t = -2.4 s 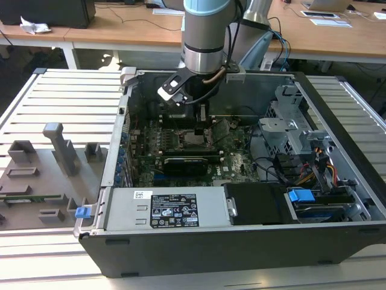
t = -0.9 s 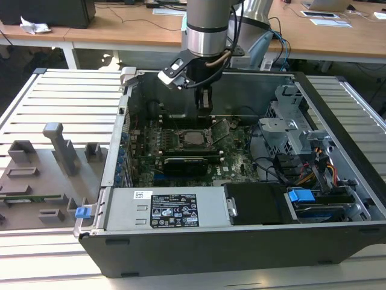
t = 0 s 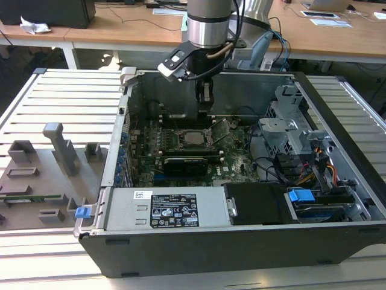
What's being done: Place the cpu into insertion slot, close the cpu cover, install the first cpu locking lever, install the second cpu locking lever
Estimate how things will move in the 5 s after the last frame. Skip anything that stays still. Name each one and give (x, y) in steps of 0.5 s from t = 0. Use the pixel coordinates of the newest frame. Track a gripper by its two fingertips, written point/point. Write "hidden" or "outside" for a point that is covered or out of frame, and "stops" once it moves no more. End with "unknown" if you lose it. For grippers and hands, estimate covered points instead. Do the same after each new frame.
gripper: (202, 119)/(202, 119) (202, 114)/(202, 114) (203, 110)/(203, 110) (203, 110)/(203, 110) (203, 110)/(203, 110) (207, 110)/(207, 110) (218, 110)/(218, 110) (229, 110)/(229, 110) (235, 110)/(235, 110) (241, 110)/(241, 110) (247, 110)/(247, 110)

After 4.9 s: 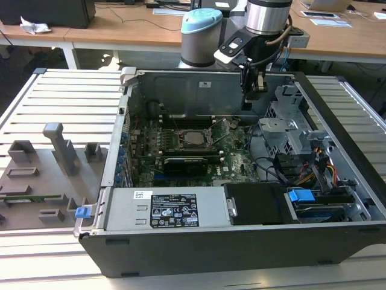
gripper: (246, 110)/(246, 110) (251, 110)/(251, 110) (254, 110)/(254, 110) (251, 113)/(251, 113) (247, 113)/(247, 113) (242, 114)/(242, 113) (241, 116)/(241, 116) (240, 118)/(240, 118) (240, 120)/(240, 120) (239, 122)/(239, 122) (239, 123)/(239, 123)

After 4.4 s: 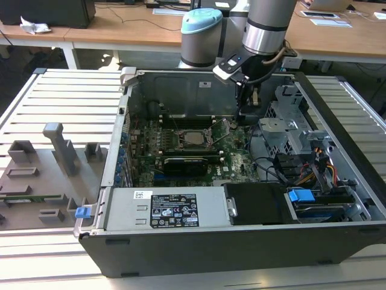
gripper: (239, 122)/(239, 122) (239, 123)/(239, 123) (239, 123)/(239, 123) (234, 123)/(234, 123) (232, 123)/(232, 123) (231, 124)/(231, 123) (238, 124)/(237, 124) (237, 127)/(237, 127) (236, 127)/(236, 127) (236, 129)/(236, 128) (233, 129)/(233, 128)

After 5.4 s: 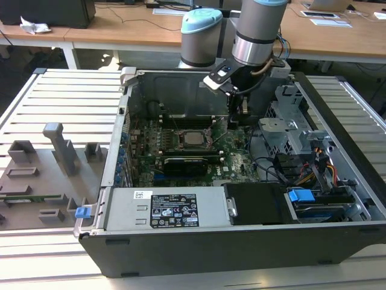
metal CPU socket cover: (217, 131) (216, 130) (215, 130) (213, 130) (212, 129) (210, 129) (209, 129) (208, 129) (202, 134) (195, 138) (195, 138)
gripper: (231, 129)/(231, 129) (229, 129)/(229, 129) (227, 129)/(227, 129) (226, 129)/(226, 129) (224, 129)/(224, 129) (221, 129)/(221, 129) (219, 129)/(219, 129) (218, 129)/(218, 129) (215, 129)/(215, 129) (213, 129)/(213, 129) (210, 129)/(210, 129)

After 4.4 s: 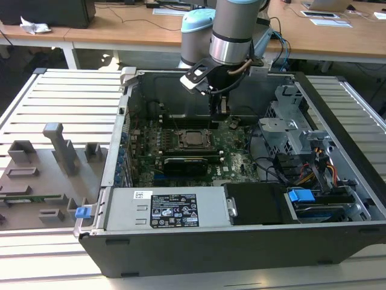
gripper: (213, 129)/(213, 129) (211, 129)/(211, 129) (209, 129)/(209, 129) (207, 129)/(207, 129) (204, 129)/(204, 129) (202, 129)/(202, 129) (201, 129)/(201, 129) (199, 129)/(199, 129) (195, 130)/(195, 130) (190, 132)/(190, 132) (190, 132)/(190, 132)

